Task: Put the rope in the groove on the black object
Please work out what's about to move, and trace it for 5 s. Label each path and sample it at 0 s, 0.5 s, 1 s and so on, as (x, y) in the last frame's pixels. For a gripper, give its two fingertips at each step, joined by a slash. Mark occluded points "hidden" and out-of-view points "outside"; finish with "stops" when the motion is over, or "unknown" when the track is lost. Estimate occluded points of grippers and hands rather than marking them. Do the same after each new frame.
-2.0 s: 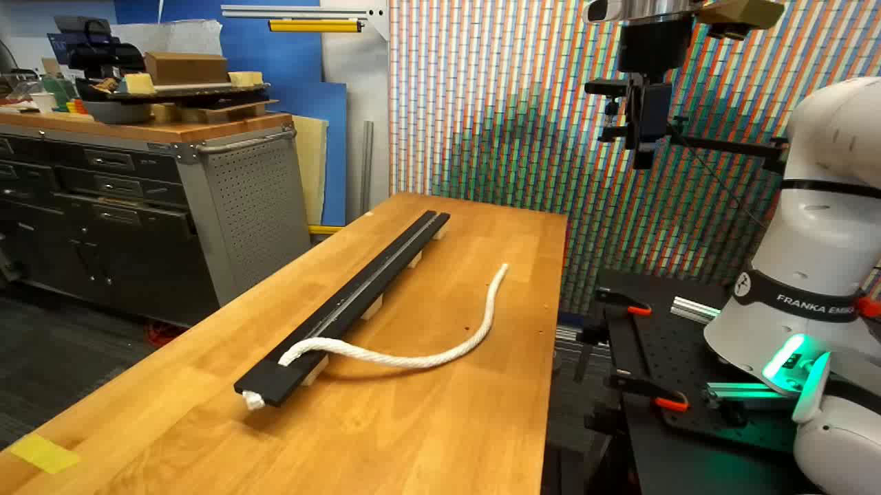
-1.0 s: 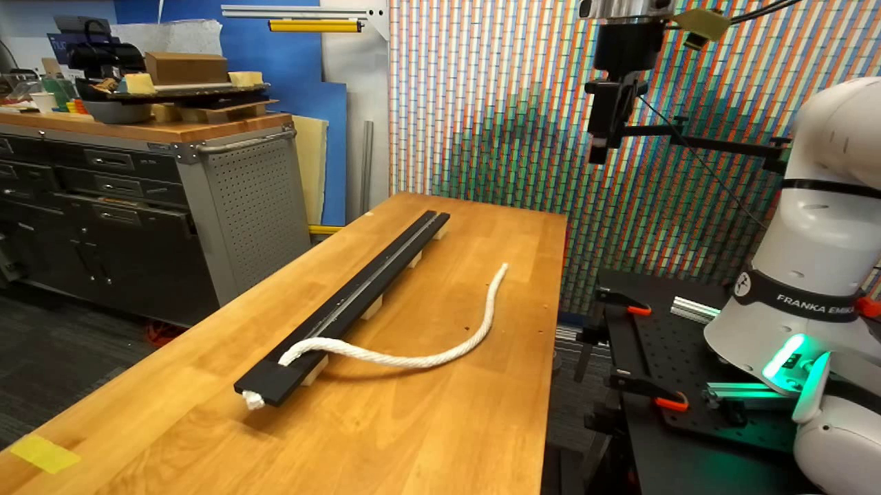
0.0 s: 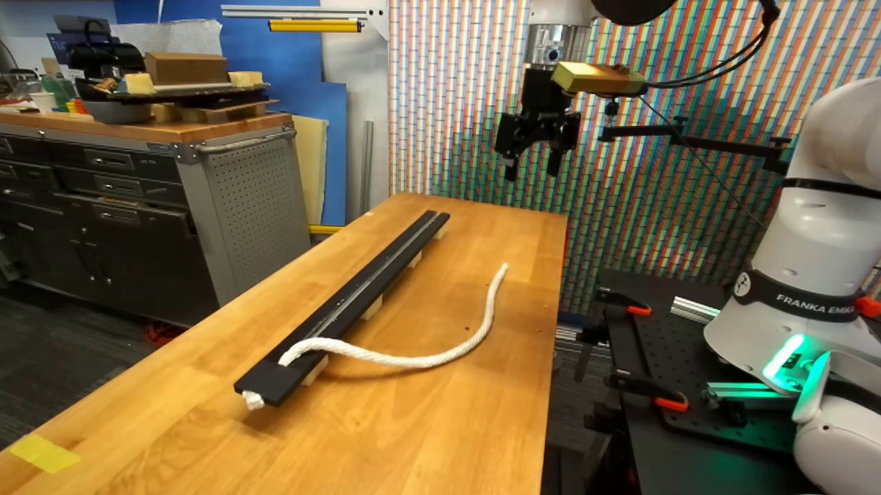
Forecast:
white rope: (409, 362) (409, 362) (409, 362) (409, 362) (409, 362) (409, 362) (409, 362) (409, 362) (408, 361) (404, 356) (395, 338)
gripper: (550, 175)/(512, 180) (544, 174)/(506, 180) (550, 205)/(510, 209) (540, 237)/(498, 237) (521, 253)/(481, 249) (515, 261)/(477, 258) (512, 268)/(481, 265) (508, 272)/(491, 271) (501, 271)/(497, 271) (493, 255)/(489, 254) (471, 215)/(467, 214)

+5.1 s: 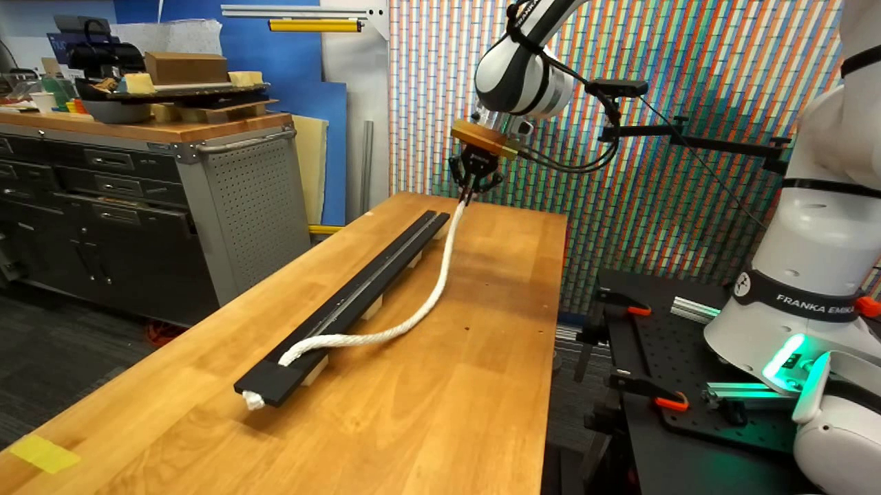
white rope: (391, 331) (373, 302) (362, 290) (363, 292) (360, 293) (353, 292) stops
gripper: (466, 205)/(462, 203) (454, 173)/(451, 171) (443, 160)/(439, 157) (435, 173)/(431, 172) (434, 183)/(430, 182) (442, 197)/(438, 196) (443, 207)/(439, 206) (443, 211)/(440, 210) stops

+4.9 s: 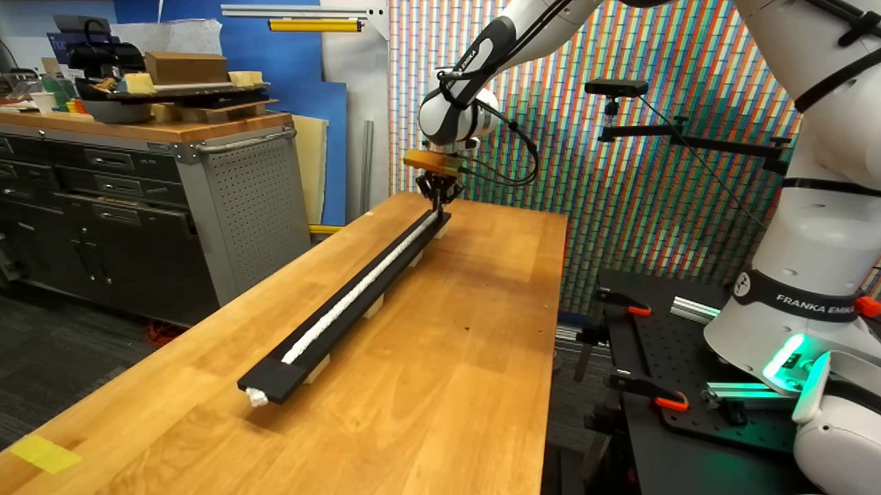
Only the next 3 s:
gripper: (440, 215)/(436, 214) (452, 210)/(432, 205) (448, 202)/(416, 196) (461, 205)/(425, 207) (474, 207)/(439, 216) (483, 211)/(451, 224) (485, 211)/(454, 224)

